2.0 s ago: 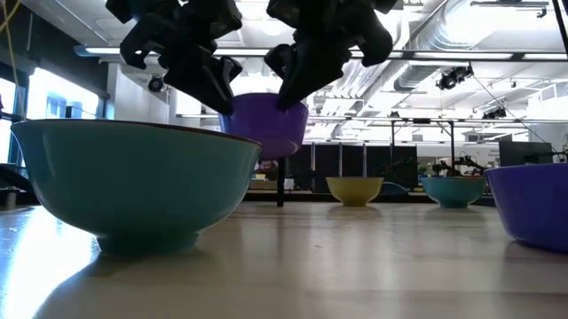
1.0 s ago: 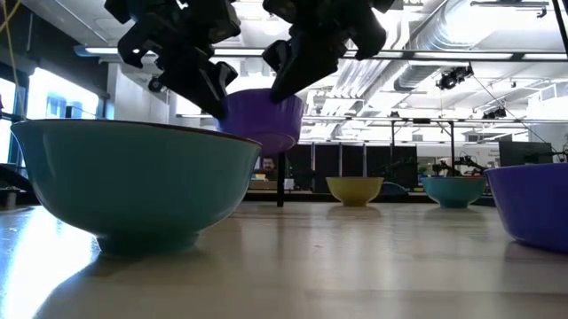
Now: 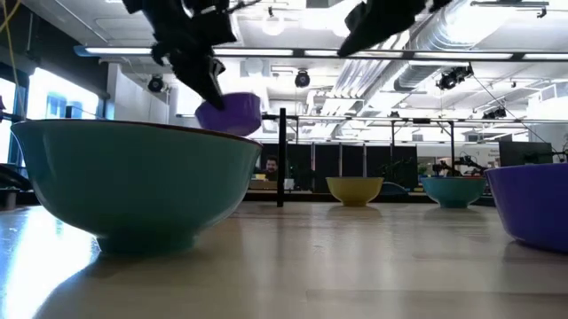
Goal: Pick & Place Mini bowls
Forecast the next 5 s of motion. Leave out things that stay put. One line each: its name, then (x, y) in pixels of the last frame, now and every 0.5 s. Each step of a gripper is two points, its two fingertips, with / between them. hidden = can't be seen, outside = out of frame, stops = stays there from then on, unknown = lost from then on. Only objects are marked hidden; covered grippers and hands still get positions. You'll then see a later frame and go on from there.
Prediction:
small purple bowl: (229, 116) (241, 138) (250, 157) (249, 163) (252, 162) (255, 168) stops
robot's left gripper: (224, 111)/(223, 110) (245, 136)/(245, 136) (250, 155)/(250, 155) (249, 161)/(249, 161) (250, 160)/(250, 160) (250, 164)/(250, 164) (252, 147)/(251, 148) (256, 105)/(257, 105) (269, 97)/(269, 96) (278, 91)/(278, 90) (263, 103)/(263, 103)
robot's right gripper: (341, 57)/(341, 57) (347, 77)/(347, 77) (342, 72)/(342, 72) (340, 69)/(340, 69) (340, 70)/(340, 70) (340, 70)/(340, 70) (337, 71)/(337, 71) (332, 78)/(332, 78) (323, 80)/(323, 80) (323, 80)/(323, 80) (347, 86)/(347, 86)

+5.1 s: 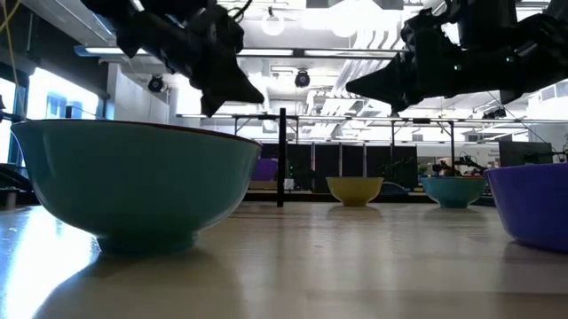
robot's left gripper: (263, 100)/(263, 100) (229, 99)/(229, 95) (195, 154)/(191, 154) (192, 183)/(189, 187) (171, 154)/(171, 154) (155, 113)/(155, 113) (156, 100)/(156, 100) (150, 120)/(150, 120) (142, 140)/(142, 140) (146, 142)/(146, 142) (146, 146)/(147, 146)

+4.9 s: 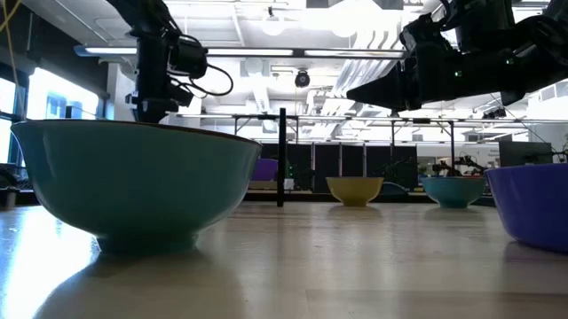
robot's left gripper: (147, 143)/(147, 143) (145, 148)/(145, 148) (145, 147)/(146, 148) (141, 147)/(144, 149) (148, 136)/(152, 139) (177, 103)/(180, 104) (229, 102)/(229, 102) (229, 99)/(229, 99) (206, 98)/(206, 97) (101, 113)/(96, 107) outside
robot's right gripper: (347, 95)/(347, 95) (347, 95)/(347, 95) (347, 95)/(347, 95) (347, 95)/(347, 95) (347, 95)/(347, 95) (348, 96)/(348, 96) (350, 113)/(350, 113) (349, 115)/(349, 115) (350, 119)/(350, 119) stops

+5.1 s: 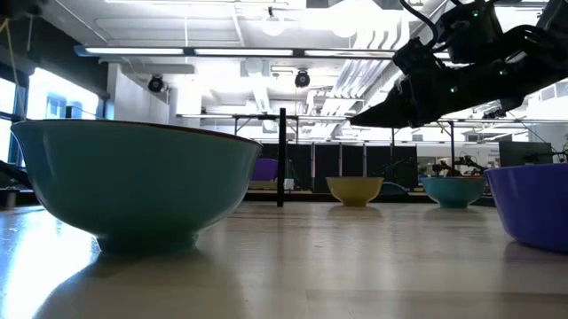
robot's left gripper: outside outside outside (79, 119)/(79, 119) (197, 149)/(197, 149) (193, 174)/(193, 174) (189, 172)/(185, 174) (169, 149)/(169, 150) (156, 157)/(157, 156) (175, 144)/(174, 141) (167, 176)/(160, 178)

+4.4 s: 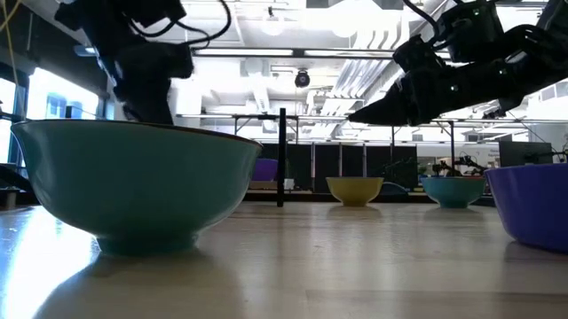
small purple bowl: hidden hidden hidden hidden (221, 112) (223, 113) (224, 120) (228, 130) (242, 127) (252, 136) (255, 148)
robot's left gripper: (174, 144)/(175, 141) (167, 173)/(160, 174) (168, 186)/(160, 189) (184, 162)/(184, 163) (224, 96)/(224, 96) (231, 98)/(231, 98) (229, 101)/(229, 101) (232, 124)/(232, 124) (245, 119)/(245, 119) (257, 122)/(257, 122) (261, 140)/(261, 140)

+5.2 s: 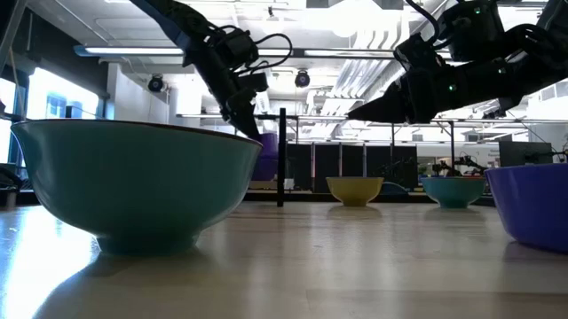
small purple bowl: (256, 150) (256, 157) (257, 162) (257, 167) stops
robot's left gripper: (258, 142)/(258, 142) (257, 154)/(257, 154) (251, 156)/(253, 157) (257, 129)/(257, 128) (267, 98)/(268, 98) (267, 83)/(267, 83) (261, 93)/(261, 93) (255, 96)/(255, 96) (227, 74)/(227, 74) (188, 79)/(188, 79) (155, 84)/(152, 76)
robot's right gripper: (349, 116)/(349, 116) (349, 116)/(349, 116) (349, 116)/(349, 116) (349, 114)/(349, 114) (347, 98)/(347, 98) (346, 106)/(346, 106) stops

